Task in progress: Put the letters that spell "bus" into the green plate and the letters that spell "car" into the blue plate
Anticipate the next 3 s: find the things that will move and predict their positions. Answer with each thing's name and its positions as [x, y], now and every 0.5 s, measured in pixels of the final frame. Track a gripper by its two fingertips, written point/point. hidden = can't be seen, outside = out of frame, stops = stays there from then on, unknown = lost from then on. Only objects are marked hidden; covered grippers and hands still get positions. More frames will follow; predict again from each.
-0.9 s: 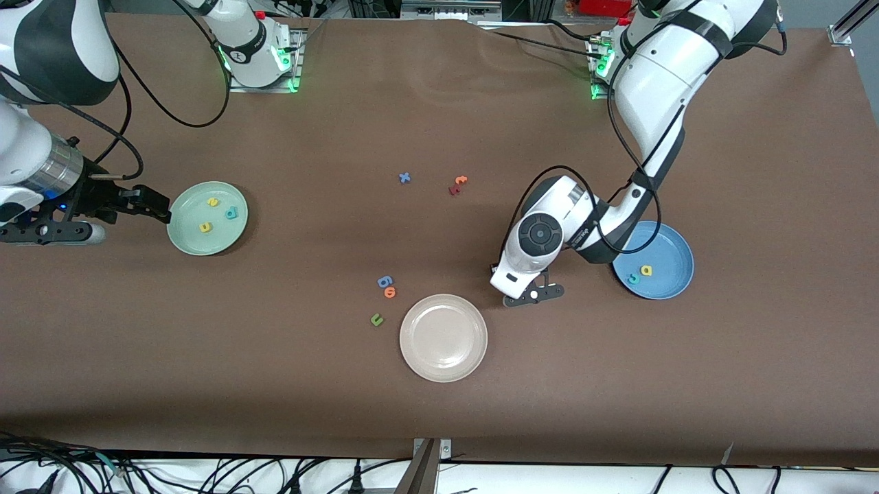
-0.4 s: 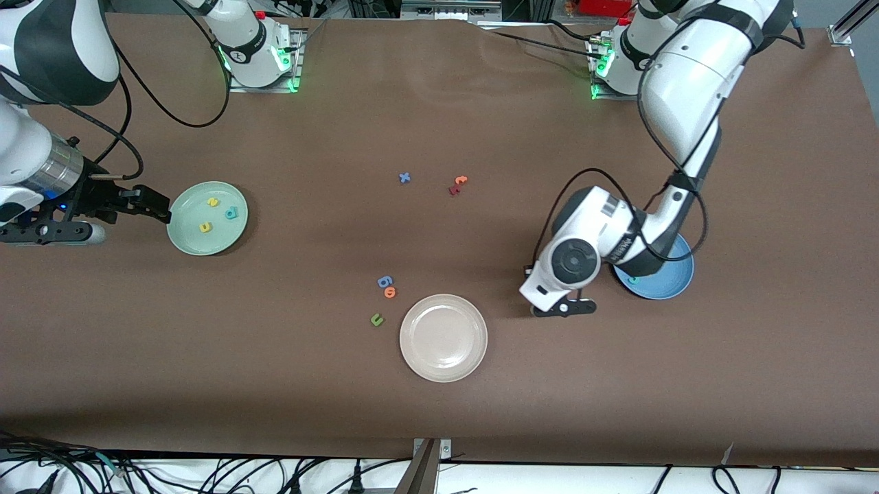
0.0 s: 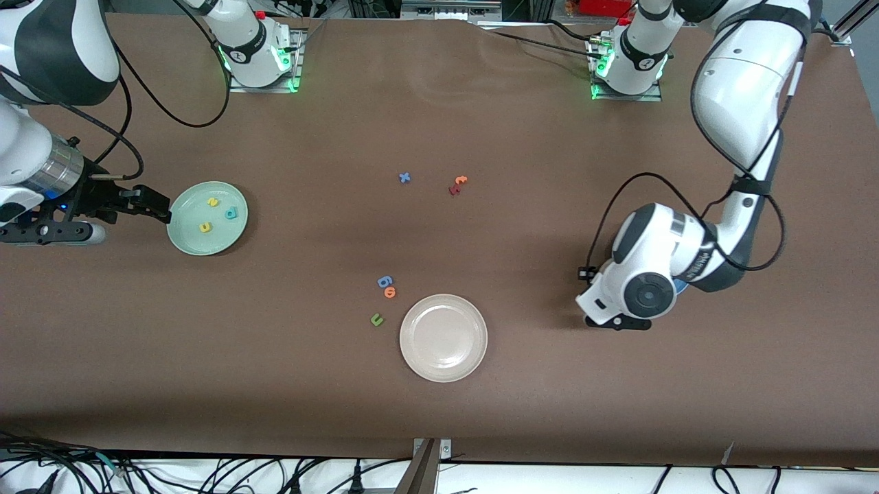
robot's left gripper: [599, 268]/[603, 269] [635, 260]/[639, 262] [658, 259]/[668, 265] [658, 253]/[690, 274] [689, 236]/[733, 251] [727, 198]/[778, 203] [749, 173]/[807, 178]

